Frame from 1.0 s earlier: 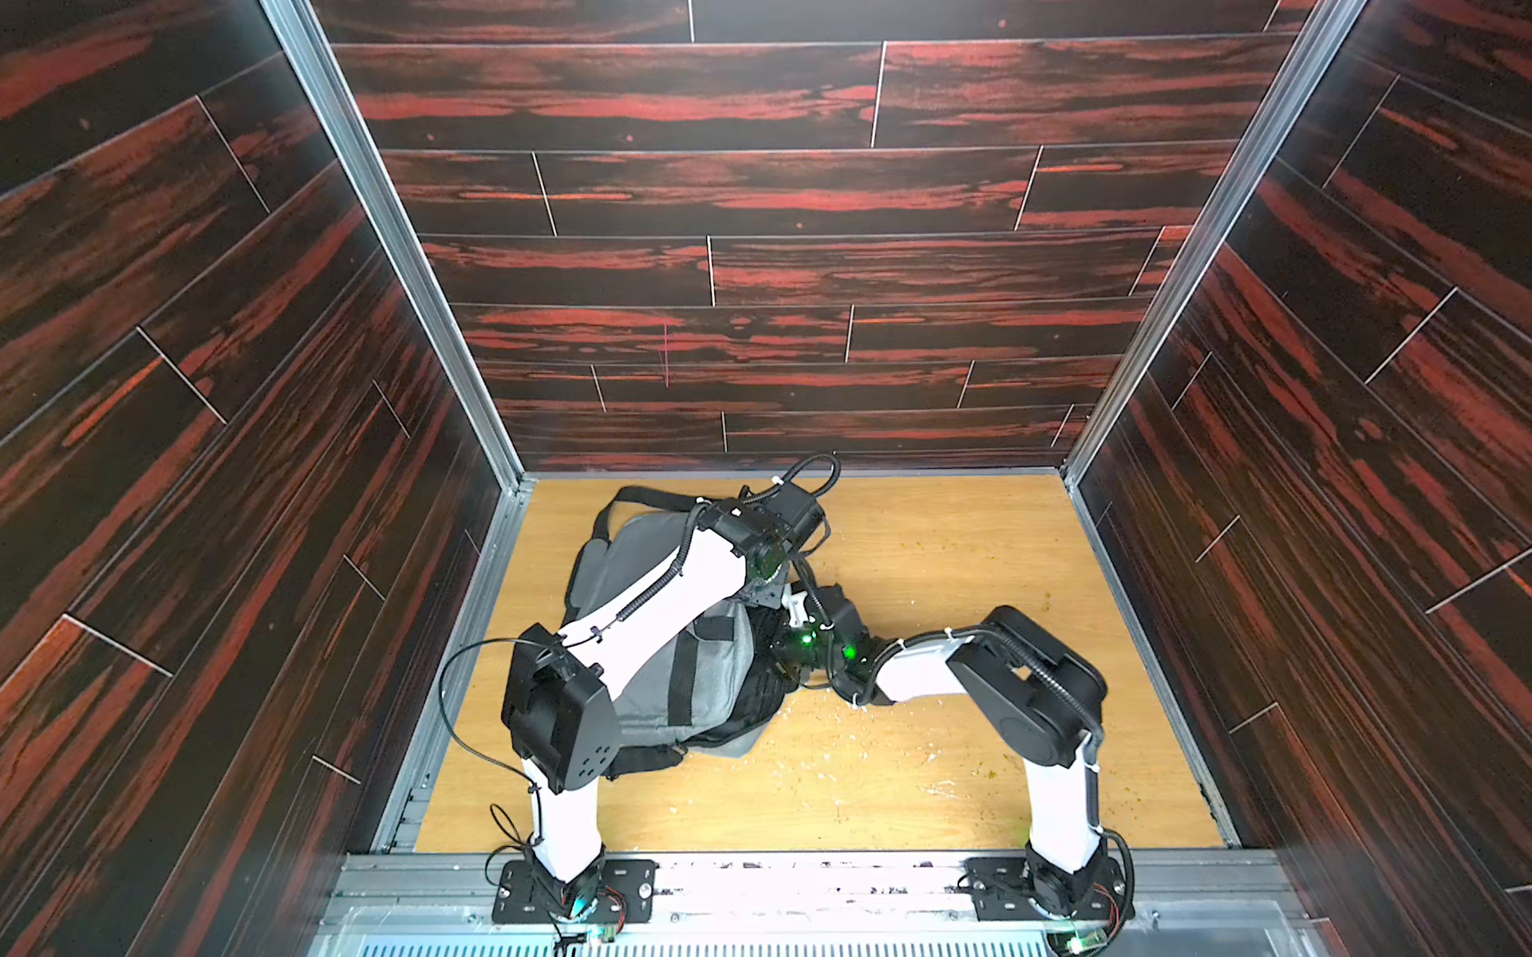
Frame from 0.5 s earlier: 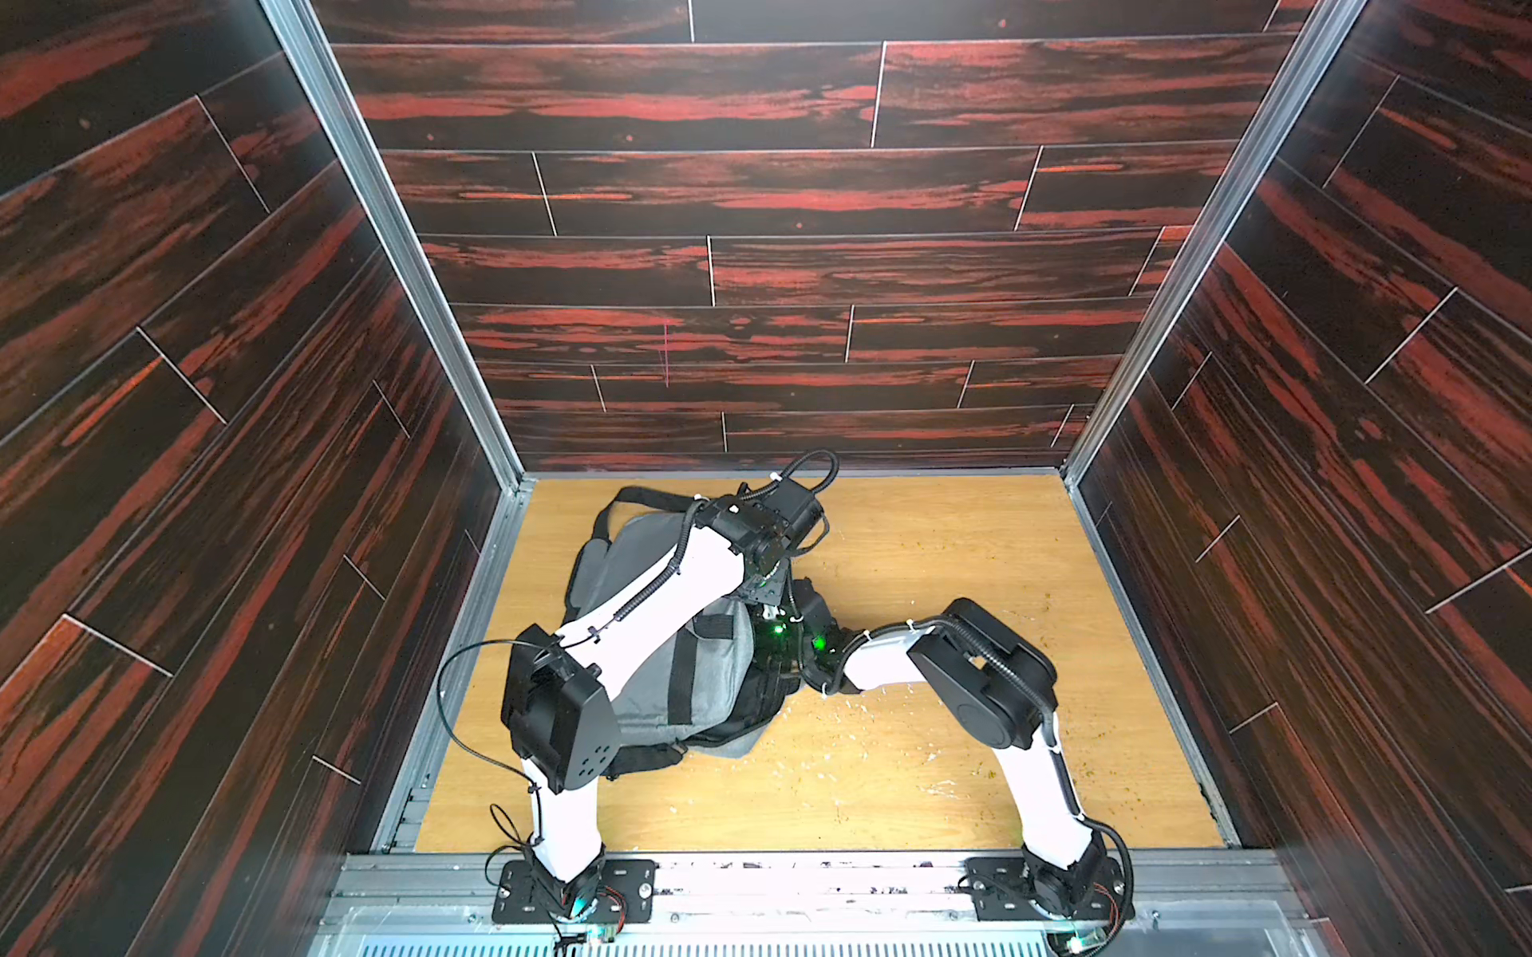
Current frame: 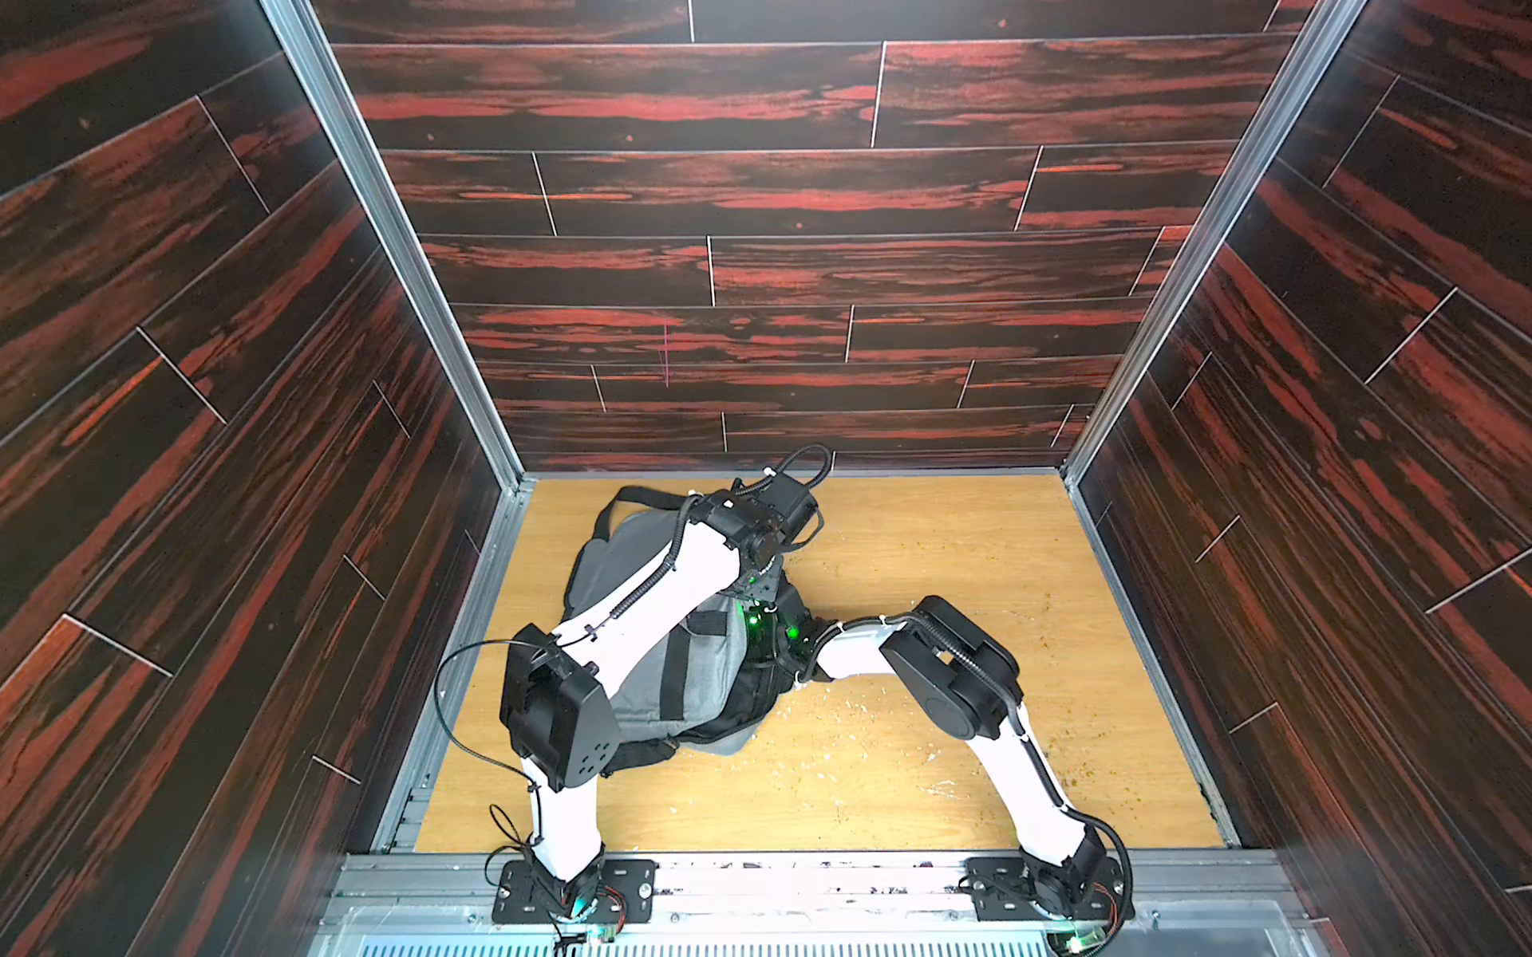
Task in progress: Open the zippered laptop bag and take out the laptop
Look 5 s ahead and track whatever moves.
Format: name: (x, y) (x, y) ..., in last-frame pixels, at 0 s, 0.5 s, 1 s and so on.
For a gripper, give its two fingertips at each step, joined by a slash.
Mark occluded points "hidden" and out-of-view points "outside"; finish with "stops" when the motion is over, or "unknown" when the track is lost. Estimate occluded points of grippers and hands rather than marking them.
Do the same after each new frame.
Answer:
silver laptop: hidden hidden hidden hidden (748, 637) (835, 642) (856, 645) stops
robot's left gripper: (736, 583)/(739, 584) (737, 578)/(739, 578) (735, 577)/(737, 577) (731, 580)/(734, 581) (722, 587)/(725, 588) (719, 587)/(722, 587) (723, 591)/(725, 592) (724, 601)/(736, 604) (719, 609)/(758, 618) (722, 589)/(775, 597) (719, 587)/(776, 597)
robot's right gripper: (677, 619)/(690, 637) (684, 620)/(692, 635) (692, 626)/(695, 631) (728, 631)/(732, 635) (787, 630)/(790, 634) (880, 631)/(882, 634) (891, 635)/(893, 639) (884, 634)/(885, 638) (887, 637)/(888, 641) (888, 642)/(892, 651) (897, 636)/(905, 647)

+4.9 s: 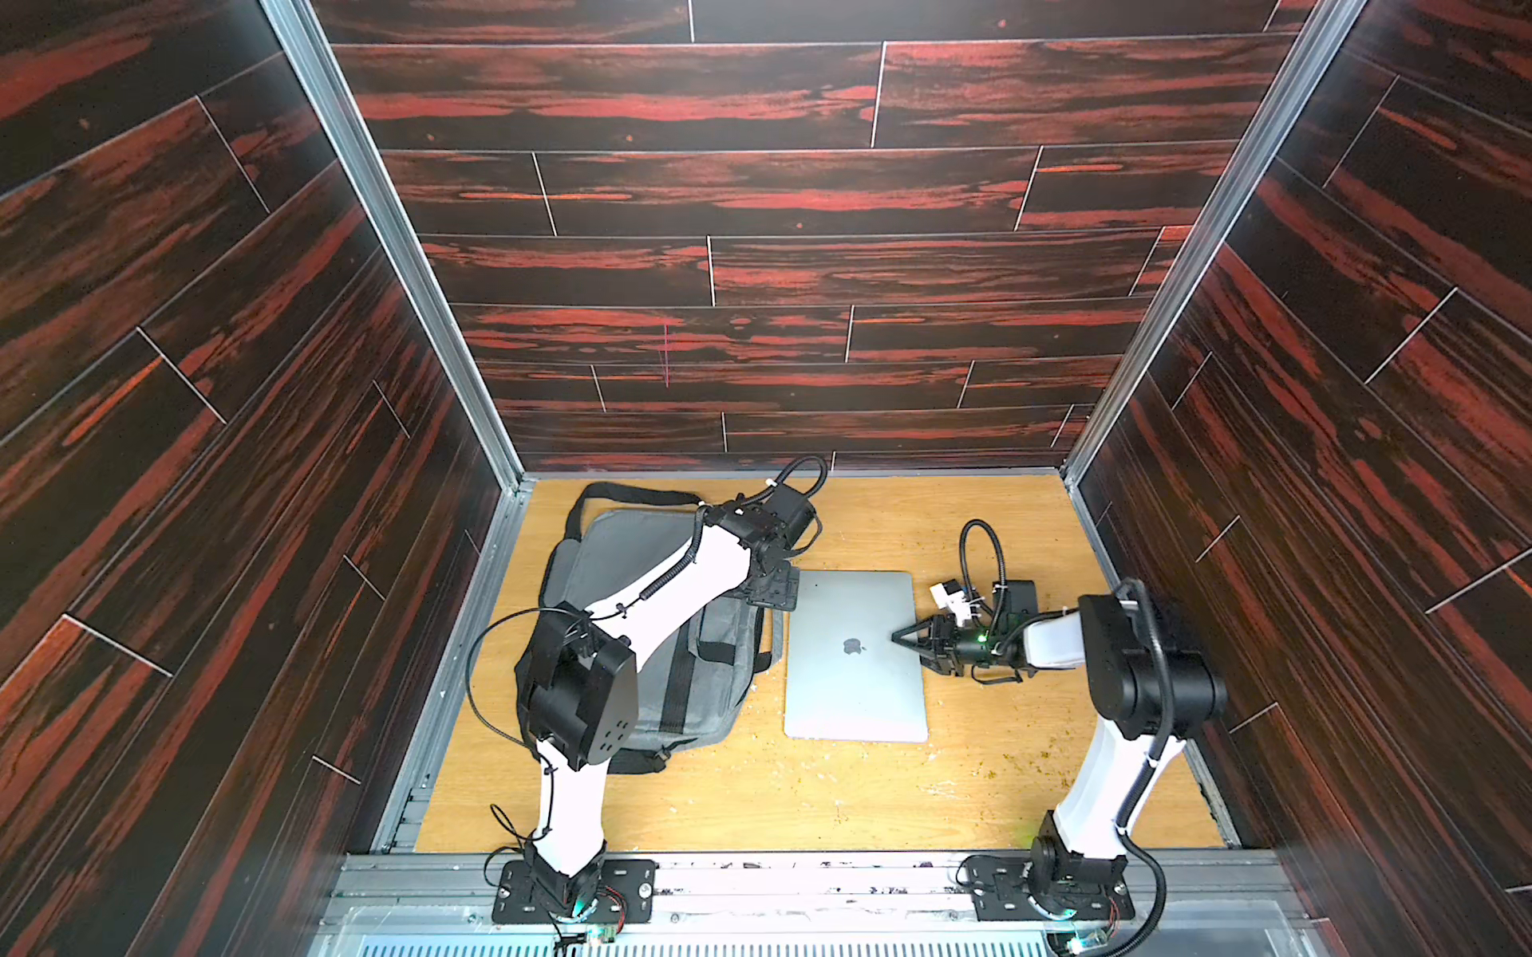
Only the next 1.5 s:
robot's left gripper: (722, 589)/(777, 598) (659, 565)/(720, 579) (572, 596)/(634, 590) (547, 602)/(605, 586)
robot's right gripper: (894, 638)/(900, 649) (942, 599)/(960, 609) (987, 577)/(1032, 586) (1007, 599)/(1060, 611)

